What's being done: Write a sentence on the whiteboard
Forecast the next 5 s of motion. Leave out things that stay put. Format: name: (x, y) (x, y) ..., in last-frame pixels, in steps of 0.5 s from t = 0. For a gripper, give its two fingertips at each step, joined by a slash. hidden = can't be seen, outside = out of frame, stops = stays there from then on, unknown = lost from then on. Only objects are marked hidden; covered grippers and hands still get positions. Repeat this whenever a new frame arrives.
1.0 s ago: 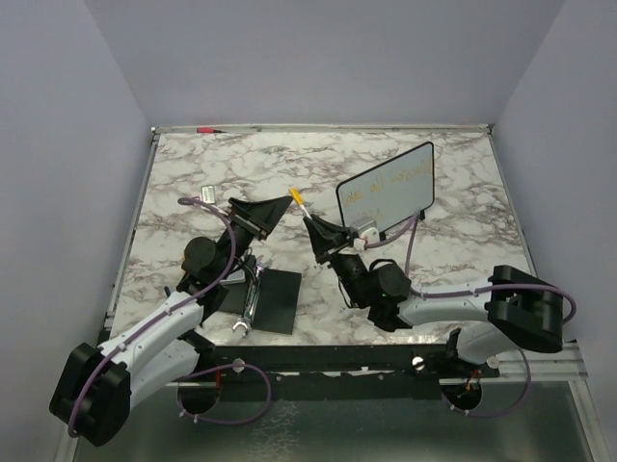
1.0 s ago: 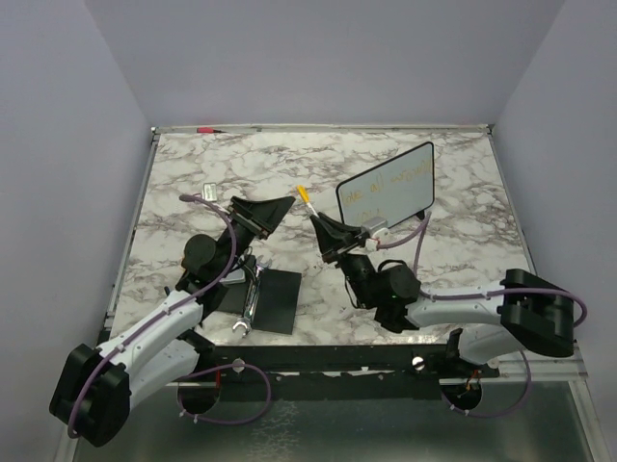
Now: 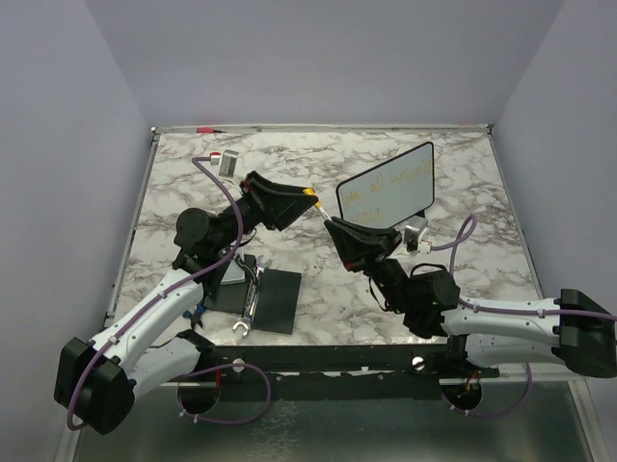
white marker with yellow cap: (326, 215) (324, 218) (325, 216) (324, 218) (323, 218) (326, 210) (334, 213) (327, 243) (324, 269) (323, 275) (324, 276)
robot's left gripper: (312, 188)/(316, 195) (314, 190)/(314, 190) (316, 190)/(317, 190) (316, 192)/(316, 193) (316, 194)/(316, 194) (318, 193)/(318, 193) (299, 194)/(323, 207) (249, 179)/(281, 183) (221, 187)/(257, 190) (220, 189)/(255, 191) (212, 188)/(248, 189)
robot's right gripper: (328, 219)/(329, 218) (325, 221)/(326, 220) (326, 219)/(328, 218) (329, 218)/(330, 217) (327, 218)/(328, 217) (328, 217)/(329, 216) (338, 215)/(340, 214) (324, 244)/(325, 244) (320, 264)/(321, 264) (316, 265)/(336, 260) (344, 226)/(377, 220)

